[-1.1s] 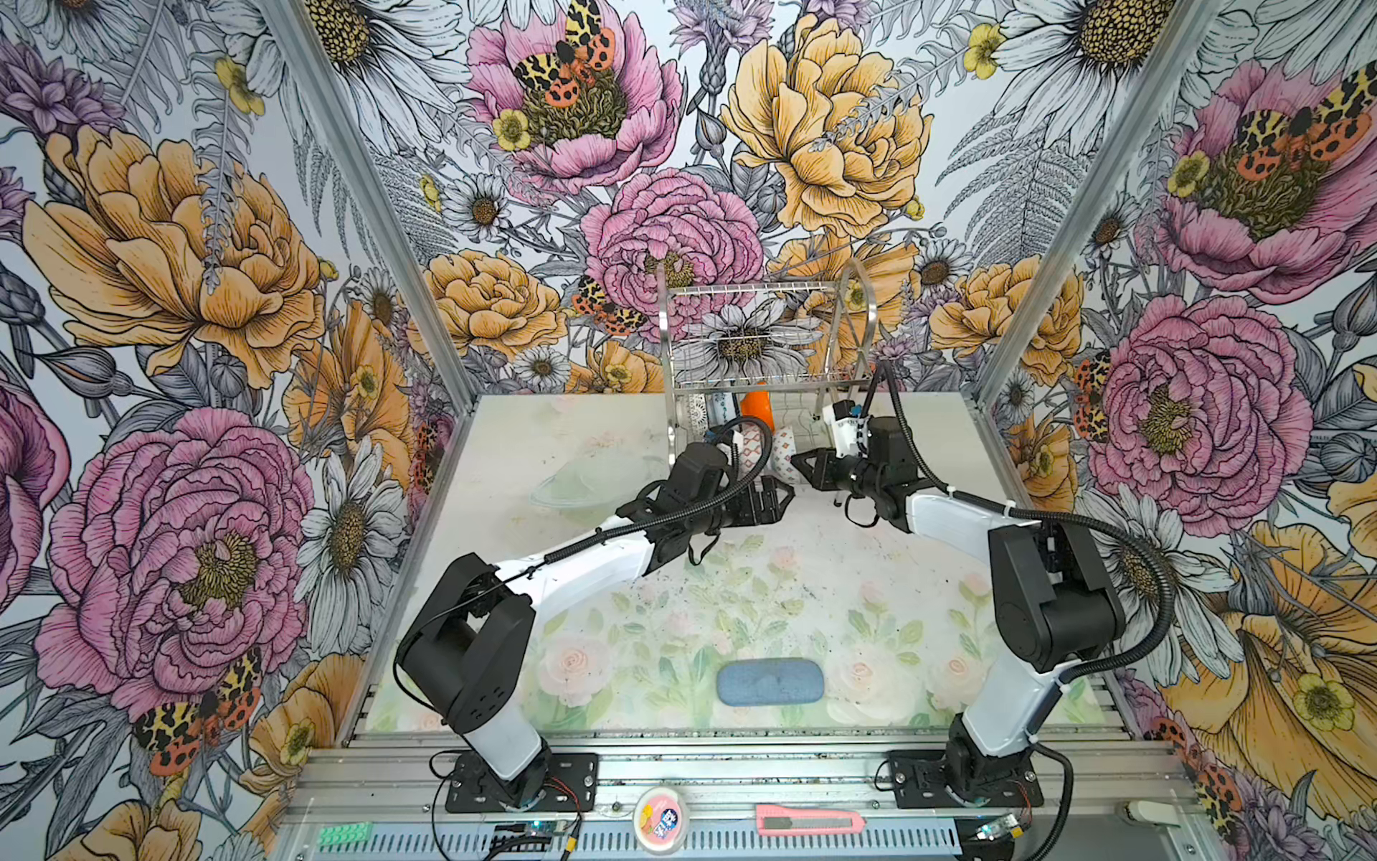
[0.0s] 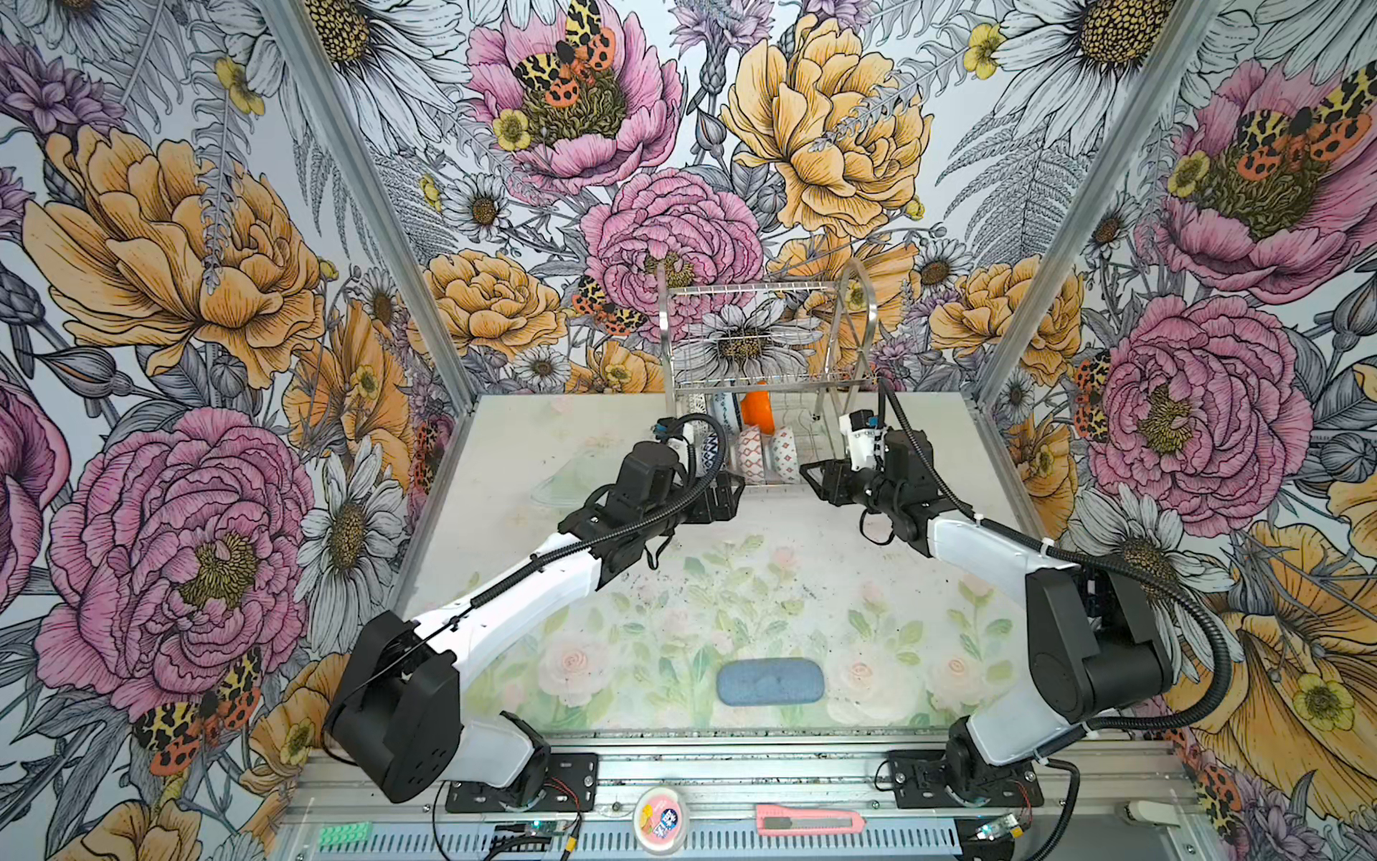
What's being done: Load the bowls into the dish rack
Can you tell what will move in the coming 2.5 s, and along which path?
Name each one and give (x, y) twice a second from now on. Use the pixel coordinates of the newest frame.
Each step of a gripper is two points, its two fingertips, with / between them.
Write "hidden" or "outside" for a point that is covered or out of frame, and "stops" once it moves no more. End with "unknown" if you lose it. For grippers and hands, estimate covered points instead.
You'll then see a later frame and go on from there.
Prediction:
left gripper: (719, 471)/(744, 482) (605, 495)/(655, 489) (492, 518)/(566, 496) (478, 517)/(554, 494) (490, 509)/(560, 489) (496, 507)/(566, 489)
right gripper: (800, 469)/(828, 461) (848, 485)/(900, 486) (896, 501)/(971, 512) (907, 501)/(981, 513) stops

